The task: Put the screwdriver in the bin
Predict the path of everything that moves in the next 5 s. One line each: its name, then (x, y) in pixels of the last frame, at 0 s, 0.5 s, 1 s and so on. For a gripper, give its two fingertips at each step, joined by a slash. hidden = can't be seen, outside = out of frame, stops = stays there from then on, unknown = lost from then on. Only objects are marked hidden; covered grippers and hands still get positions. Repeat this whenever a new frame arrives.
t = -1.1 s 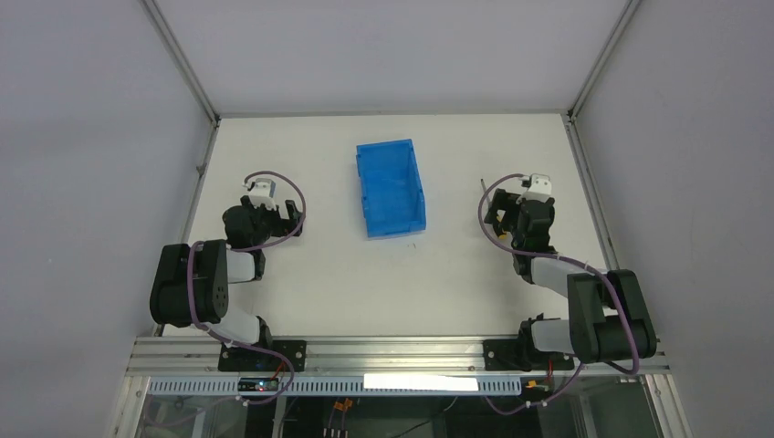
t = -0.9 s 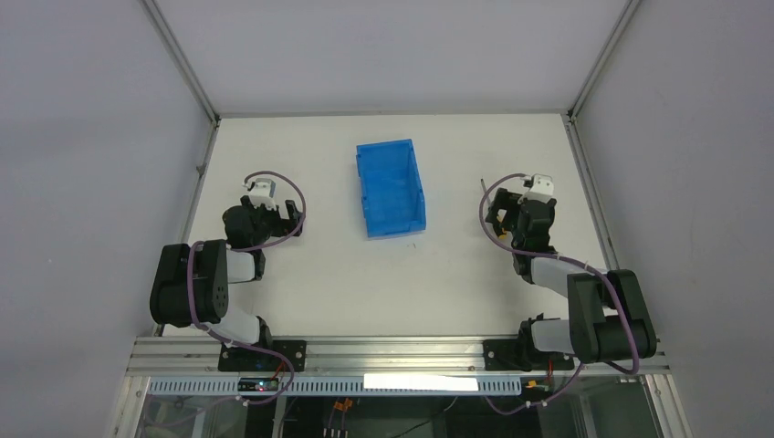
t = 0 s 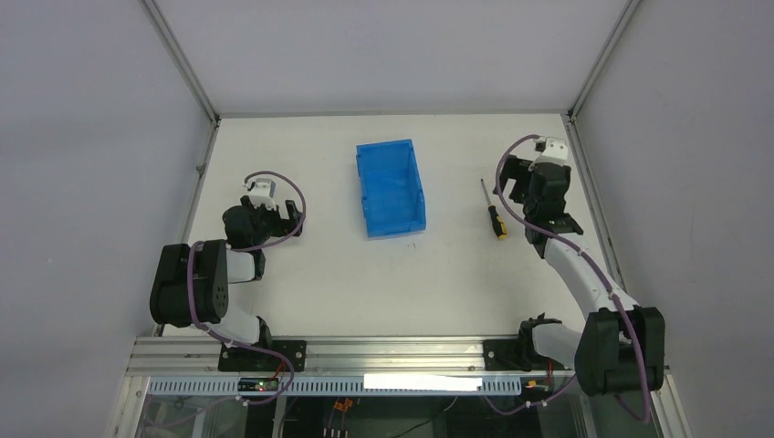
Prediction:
screwdriver with black and yellow handle: (492, 209) (492, 209) (492, 209) (492, 209) (492, 209) (492, 209) (491, 207) (500, 190) (512, 147) (507, 125) (428, 130)
right gripper: (496, 192)/(513, 200) (513, 158)/(534, 164) (520, 139)/(542, 147) (503, 160)/(523, 164) (489, 204)/(507, 206) (479, 225)/(498, 227) (488, 220)/(496, 220) (496, 205)/(505, 205) (506, 168)/(516, 168) (501, 147)/(512, 147) (426, 153)/(437, 152)

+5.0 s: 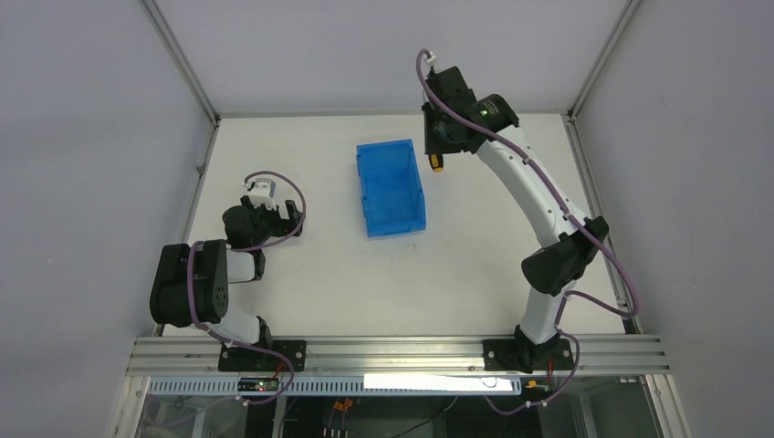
screwdriver with black and yellow handle: (429, 129) (391, 145) (385, 174) (385, 191) (385, 196) stops
right gripper: (428, 152)/(439, 151) (392, 166)/(402, 164) (386, 192)/(395, 188) (386, 206)/(396, 202) (383, 213)/(399, 206) (377, 198)/(396, 192) (373, 169)/(392, 163) (390, 153)/(412, 149) (445, 143)/(467, 142) (494, 136)/(517, 138) (512, 136)/(535, 139)

